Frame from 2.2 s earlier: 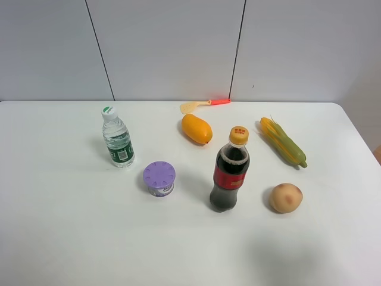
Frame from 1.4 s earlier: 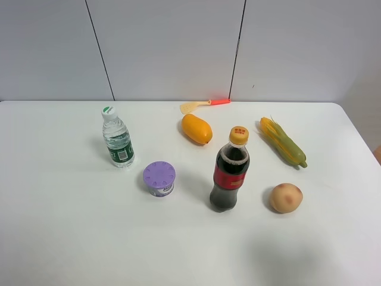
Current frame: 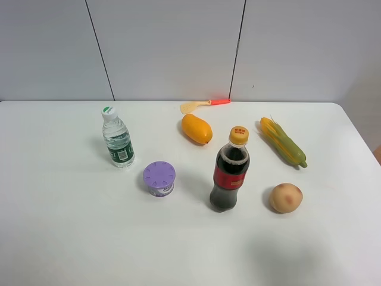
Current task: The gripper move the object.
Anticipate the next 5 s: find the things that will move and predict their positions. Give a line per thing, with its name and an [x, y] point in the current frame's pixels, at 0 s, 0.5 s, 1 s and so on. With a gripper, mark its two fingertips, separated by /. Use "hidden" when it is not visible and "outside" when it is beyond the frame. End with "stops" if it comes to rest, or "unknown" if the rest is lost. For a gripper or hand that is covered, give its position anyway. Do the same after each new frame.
purple-lidded round container: [160, 179] [160, 179] [160, 179] [160, 179] [160, 179] [160, 179] [160, 179] [160, 179] [159, 179] [160, 171] [166, 141]
black robot gripper: outside outside [65, 154]/[67, 146] [123, 166]/[126, 159] [153, 177]/[157, 166] [154, 185]/[159, 165] [156, 193]/[162, 165] [157, 198]/[163, 167] [155, 198]/[163, 170] [155, 188]/[162, 164] [166, 159]/[168, 136]

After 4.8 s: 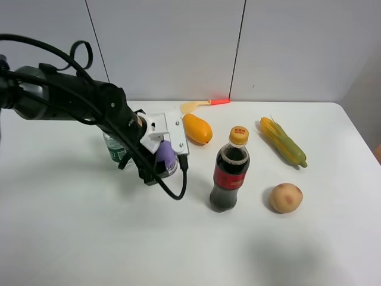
purple-lidded round container: [162, 159] [172, 124] [184, 96] [224, 92] [236, 113] [233, 132] [232, 142] [237, 145] [240, 149] [243, 150] [246, 151]
black robot gripper: [158, 178]/[165, 153] [176, 138]/[171, 120] [194, 104]/[177, 91] [237, 99]/[215, 87] [250, 120]/[226, 108] [255, 135]/[219, 125] [257, 144]/[216, 134] [259, 151]/[223, 137] [260, 158]/[228, 142] [263, 160]/[231, 144] [267, 136]/[237, 122]

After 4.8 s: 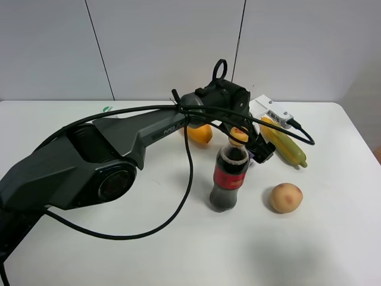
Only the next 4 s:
black robot gripper: [264, 160]/[232, 144] [266, 101]/[239, 90] [172, 69]/[136, 55] [89, 61]/[44, 44] [41, 106]/[5, 97] outside outside outside outside

